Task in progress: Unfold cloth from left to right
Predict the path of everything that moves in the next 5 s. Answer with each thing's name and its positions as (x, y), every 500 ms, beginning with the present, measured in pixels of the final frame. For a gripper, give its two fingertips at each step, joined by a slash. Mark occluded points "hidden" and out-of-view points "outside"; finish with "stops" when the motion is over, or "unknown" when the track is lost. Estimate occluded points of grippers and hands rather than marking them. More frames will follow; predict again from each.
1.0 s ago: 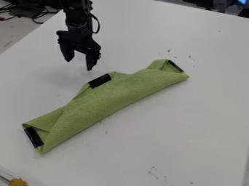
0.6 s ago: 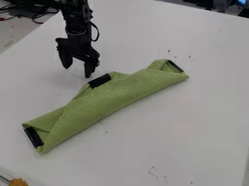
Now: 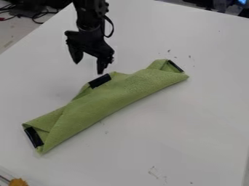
green cloth with black tape: (103, 101) (103, 101) (103, 101) (102, 98) (100, 103) (100, 111) (100, 120) (103, 125) (115, 138) (117, 142) (119, 145)
black robot gripper: (77, 64)/(100, 74) (81, 78)/(103, 87) (86, 80)/(103, 87) (96, 83)/(101, 85) (99, 92)/(103, 94) (113, 117)/(117, 119) (127, 142)/(131, 144) (134, 151)/(138, 153) (147, 167)/(151, 169) (151, 161)/(155, 163) (160, 166)/(164, 168)

